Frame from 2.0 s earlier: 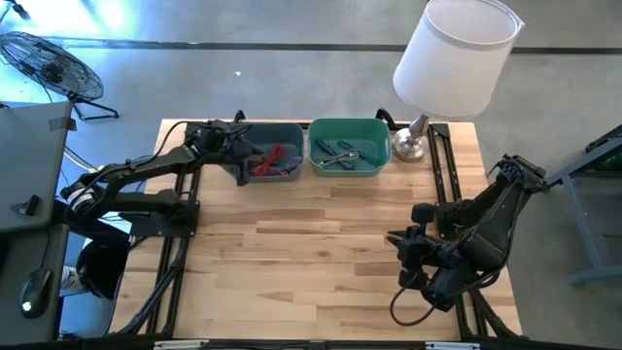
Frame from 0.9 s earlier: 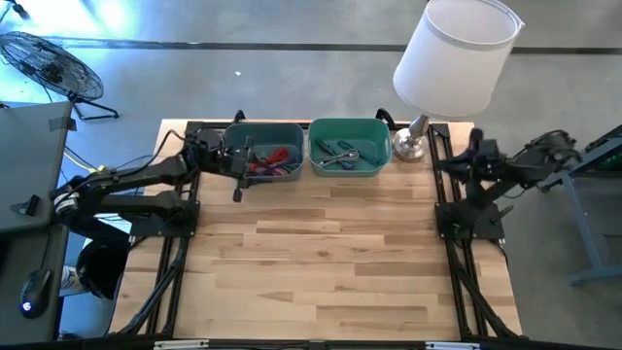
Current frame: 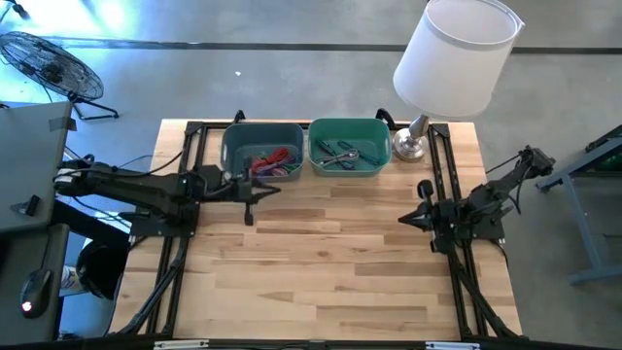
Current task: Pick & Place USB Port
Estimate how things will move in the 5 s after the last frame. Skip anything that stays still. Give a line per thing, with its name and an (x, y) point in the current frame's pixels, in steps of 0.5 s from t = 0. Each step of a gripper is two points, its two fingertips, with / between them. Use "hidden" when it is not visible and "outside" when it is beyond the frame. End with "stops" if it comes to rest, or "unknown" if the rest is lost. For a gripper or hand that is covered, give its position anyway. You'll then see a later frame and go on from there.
robot's left gripper: (281, 188)/(281, 188) (279, 203)/(279, 203) (278, 205)/(278, 205) (277, 207)/(277, 207) (275, 211)/(275, 211) (249, 211)/(249, 211) (244, 219)/(244, 219) (240, 224)/(240, 224) (241, 222)/(241, 222) (244, 210)/(244, 210) (242, 206)/(242, 206)
robot's right gripper: (398, 222)/(398, 222) (393, 216)/(393, 216) (390, 211)/(390, 211) (387, 204)/(387, 204) stops

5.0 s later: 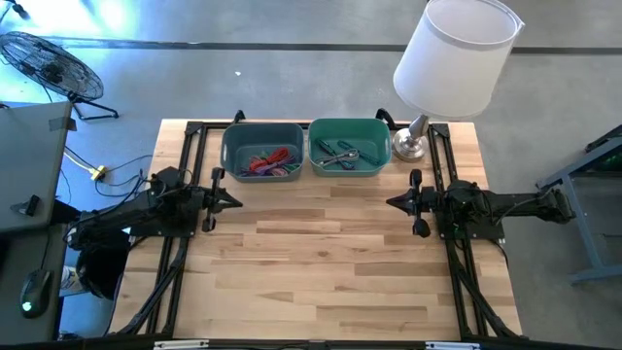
robot's left gripper: (242, 206)/(242, 206) (244, 202)/(244, 202) (243, 206)/(243, 206) (243, 208)/(243, 208) (242, 216)/(242, 216) (237, 229)/(237, 229) stops

